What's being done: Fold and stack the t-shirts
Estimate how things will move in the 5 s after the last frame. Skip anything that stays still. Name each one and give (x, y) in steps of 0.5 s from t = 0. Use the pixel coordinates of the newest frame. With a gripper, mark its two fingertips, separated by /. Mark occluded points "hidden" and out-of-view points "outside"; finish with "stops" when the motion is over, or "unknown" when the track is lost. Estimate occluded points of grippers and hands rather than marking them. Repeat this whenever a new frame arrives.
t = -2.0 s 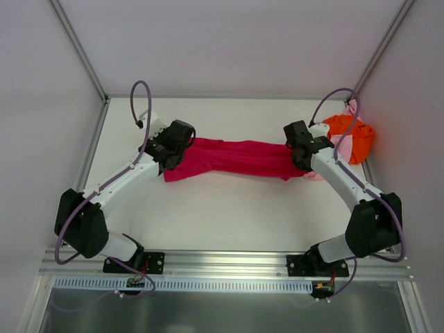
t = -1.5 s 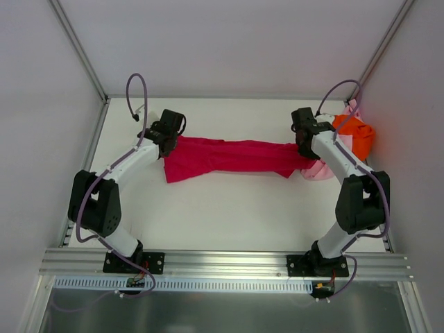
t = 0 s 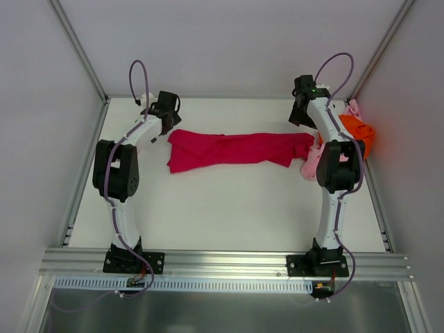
crimson t-shirt: (236, 149) (236, 149) (236, 149) (236, 149) (235, 150) (234, 151) (234, 152) (228, 158) (219, 167) (216, 173) (222, 172)
left gripper: (155, 141)/(182, 123) (166, 142)/(192, 126) (182, 147)/(209, 134) (186, 151)/(213, 140) (185, 153)/(214, 143) (185, 153)/(214, 143) (184, 151)/(213, 140) (184, 146)/(213, 135) (186, 143)/(215, 134) (188, 143)/(218, 136) (192, 141)/(221, 137)
right gripper: (290, 122)/(316, 130) (279, 130)/(306, 135) (271, 133)/(299, 136) (268, 137)/(296, 140) (265, 144)/(293, 146) (263, 150)/(291, 153) (261, 155)/(289, 157) (246, 170)/(275, 169) (226, 189)/(256, 183) (221, 198)/(250, 188) (239, 189)/(264, 176)

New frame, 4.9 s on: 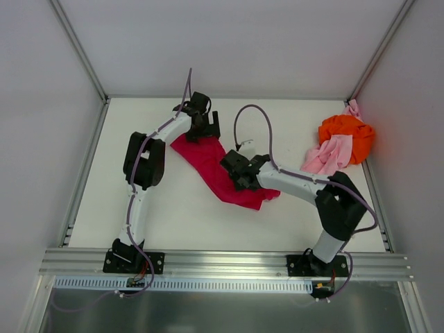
crimson t-shirt: (221, 172) (226, 171) (231, 170) (231, 171) (230, 173) (231, 173) (232, 173) (226, 181) stops
left gripper: (190, 142)/(219, 137) (200, 140)/(228, 135) (209, 137)/(236, 133) (210, 135)/(239, 130) (208, 134)/(237, 129) (207, 134)/(235, 128) (205, 135)/(233, 128) (205, 131)/(233, 125) (205, 132)/(233, 127) (202, 122)/(231, 117) (196, 134)/(223, 127)
right gripper: (236, 189)/(261, 177) (248, 189)/(275, 175) (240, 189)/(268, 175) (229, 203)/(256, 188) (222, 227)/(247, 209) (232, 217)/(255, 201) (244, 203)/(266, 189) (234, 218)/(258, 205) (229, 219)/(253, 204) (227, 217)/(251, 202) (223, 218)/(247, 203)

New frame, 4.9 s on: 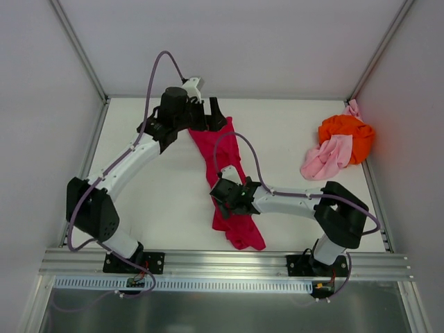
left gripper: (197, 129)/(225, 123) (192, 149)/(215, 140) (190, 153)/(212, 144) (181, 170)/(201, 157) (169, 186)/(188, 173) (166, 186)/(184, 171) (171, 184)/(189, 170) (171, 181)/(189, 166) (173, 181)/(191, 166) stops
right gripper: (225, 217)/(250, 202) (215, 223)/(240, 206) (216, 222)/(241, 205) (221, 223)/(245, 206) (218, 225)/(242, 208) (210, 223)/(234, 206) (216, 221)/(239, 202) (227, 208)/(254, 191) (232, 212)/(258, 197) (236, 220)/(261, 204) (228, 230)/(249, 212)

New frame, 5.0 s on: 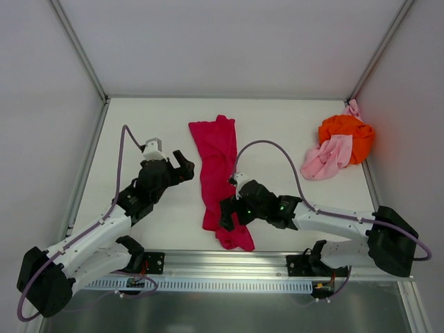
right gripper: (228, 230)/(250, 212) (219, 230)/(242, 211) (227, 225)/(252, 208) (229, 223)/(255, 207) (237, 219)/(269, 207) (246, 215)/(281, 211) (232, 221)/(260, 207) (230, 227)/(256, 211) (231, 231)/(257, 214) (234, 239)/(258, 219) (229, 258)/(247, 232)

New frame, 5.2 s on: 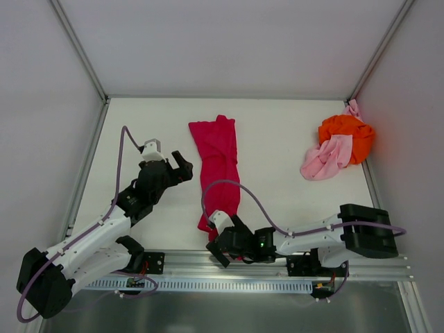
crimson t-shirt: (219, 184) (216, 182) (216, 182) (217, 177) (216, 168) (216, 161) (216, 157) (216, 149) (216, 151) stops
right gripper: (226, 266)/(242, 239) (211, 249)/(216, 245) (213, 248)/(216, 245) (215, 238)/(218, 235) (212, 214)/(215, 211) (210, 182)/(213, 180) (211, 163)/(214, 160) (210, 140)/(214, 136) (213, 154)/(229, 141) (216, 166)/(241, 147) (219, 177)/(242, 159)

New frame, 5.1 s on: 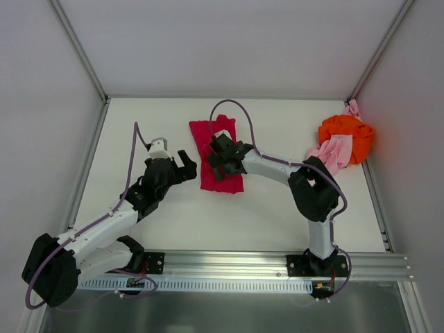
crimson t-shirt: (218, 155) (219, 157) (219, 157) (219, 157) (219, 156) (219, 156) (220, 155) (222, 169) (221, 165) (218, 163) (215, 162)
left gripper: (178, 181)/(196, 166) (177, 178)/(195, 163) (176, 179)/(194, 163) (173, 179)/(190, 163) (172, 179)/(189, 163) stops
right gripper: (219, 179)/(243, 162) (228, 186)/(252, 168) (227, 196)/(251, 175) (226, 207)/(247, 185) (222, 210)/(241, 187) (221, 204)/(234, 188) (223, 195)/(227, 191) (225, 202)/(228, 199) (220, 190)/(224, 187) (215, 166)/(219, 163) (219, 163)/(222, 160)

